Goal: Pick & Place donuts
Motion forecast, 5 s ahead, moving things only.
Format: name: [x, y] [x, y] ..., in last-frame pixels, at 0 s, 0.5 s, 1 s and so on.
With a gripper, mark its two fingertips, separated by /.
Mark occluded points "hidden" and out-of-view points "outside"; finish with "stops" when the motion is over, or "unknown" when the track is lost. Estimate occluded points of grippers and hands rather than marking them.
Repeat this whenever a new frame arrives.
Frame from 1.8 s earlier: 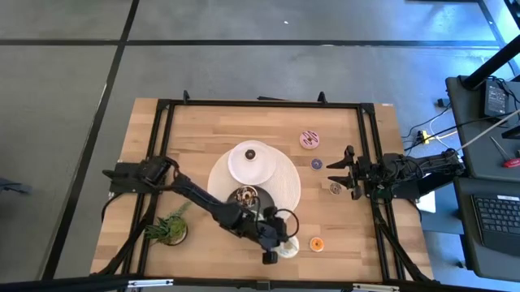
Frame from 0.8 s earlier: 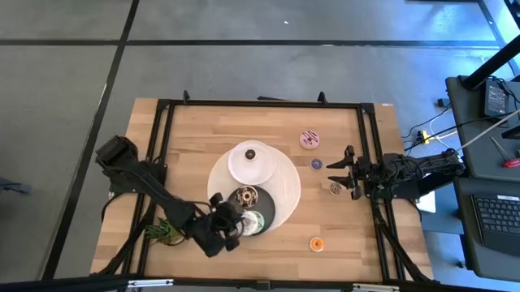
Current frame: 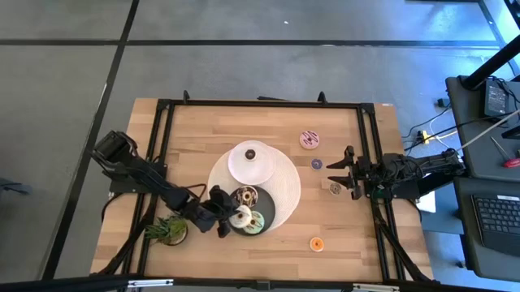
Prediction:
robot's left gripper: [240, 210]/[240, 211] [239, 210]/[240, 212] [239, 207]/[241, 212] [238, 211]/[240, 218] [237, 209]/[239, 215] [237, 199]/[239, 206] [241, 195]/[243, 202] [235, 178]/[234, 185] [235, 174]/[235, 180] stops
robot's right gripper: [328, 177]/[327, 168] [328, 177]/[327, 168] [328, 177]/[327, 168] [328, 177]/[327, 168] [328, 177]/[327, 168] [328, 177]/[327, 168] [327, 165]/[328, 157] [322, 149]/[326, 143] [317, 137]/[323, 133] [312, 135]/[318, 132] [311, 140]/[317, 137]

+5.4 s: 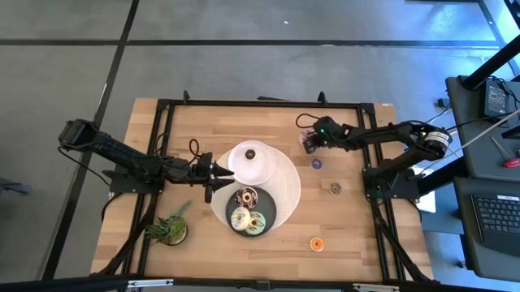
pink striped donut: [308, 139] [294, 163] [281, 188] [269, 208] [262, 212] stops
robot's right gripper: [311, 137]/[312, 137] [289, 153]/[290, 153] [278, 190]/[278, 189] [268, 206]/[268, 205] [264, 210]/[264, 209] [266, 212]/[266, 210] [268, 212]/[268, 205] [287, 185]/[290, 179] [316, 160]/[322, 155] [316, 164]/[322, 160] [316, 163]/[318, 162]

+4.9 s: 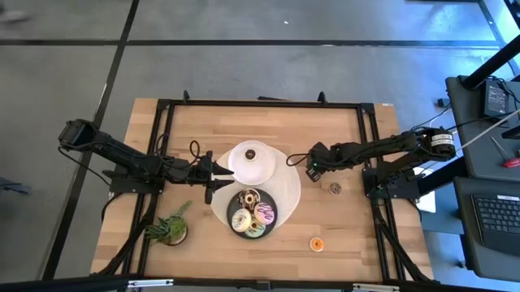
small purple donut: hidden [288, 157] [263, 163] stops
robot's right gripper: [317, 164]/[320, 162] [286, 156]/[286, 156] [263, 161]/[263, 161] [258, 166]/[258, 165] [263, 159]/[263, 159] [262, 162]/[264, 158] [263, 161]/[266, 156] [263, 160]/[266, 154] [293, 181]/[296, 174] [329, 192]/[334, 187] [337, 188]/[343, 185]

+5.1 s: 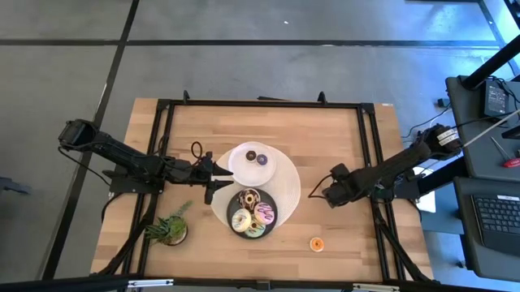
small brown sprinkled donut: hidden hidden [293, 174] [268, 168] [256, 169] [256, 168] hidden hidden hidden hidden hidden
robot's left gripper: [234, 175]/[234, 182] [234, 175]/[234, 182] [234, 175]/[234, 182] [233, 175]/[234, 181] [233, 175]/[234, 182] [233, 175]/[234, 182] [233, 175]/[234, 182] [233, 175]/[234, 182] [233, 175]/[234, 182] [233, 172]/[234, 179] [242, 166]/[244, 172]
robot's right gripper: [337, 188]/[343, 185] [336, 187]/[337, 187] [292, 168]/[292, 168] [267, 166]/[267, 166] [255, 169]/[256, 169] [258, 165]/[258, 165] [259, 167]/[259, 166] [258, 168]/[260, 164] stops

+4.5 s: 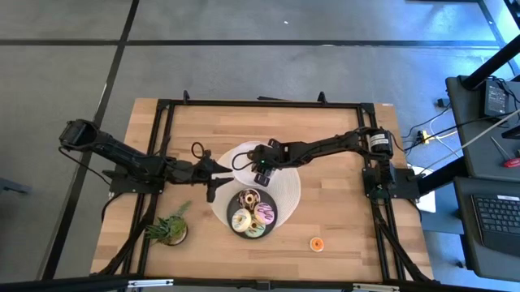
robot's left gripper: [233, 172]/[234, 179] [242, 166]/[244, 172] [251, 163]/[253, 169] [252, 161]/[254, 167] stops

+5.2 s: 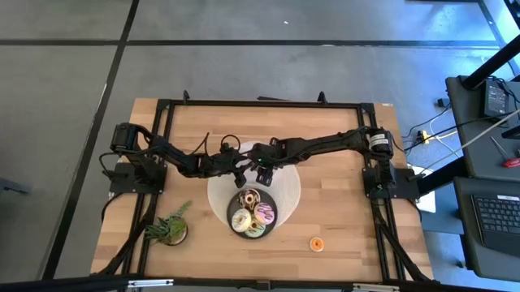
small orange donut: [317, 244] [317, 244] [317, 244] [317, 244] [317, 244] [317, 244] [317, 244] [317, 244] [317, 244] hidden [264, 163]
robot's left gripper: [249, 159]/[252, 164] [251, 164]/[253, 170] [244, 169]/[245, 176] [244, 169]/[245, 176] [244, 169]/[245, 176] [244, 169]/[244, 176] [244, 168]/[244, 175] [243, 169]/[244, 176] [243, 169]/[244, 176] [243, 169]/[244, 176] [242, 162]/[244, 168]
robot's right gripper: [260, 170]/[264, 160] [291, 180]/[295, 169] [308, 214]/[311, 202] [321, 242]/[320, 229] [318, 246]/[317, 233] [317, 246]/[316, 233] [317, 246]/[317, 233] [318, 243]/[317, 237] [318, 240]/[317, 238] [288, 194]/[288, 193] [263, 155]/[263, 154]

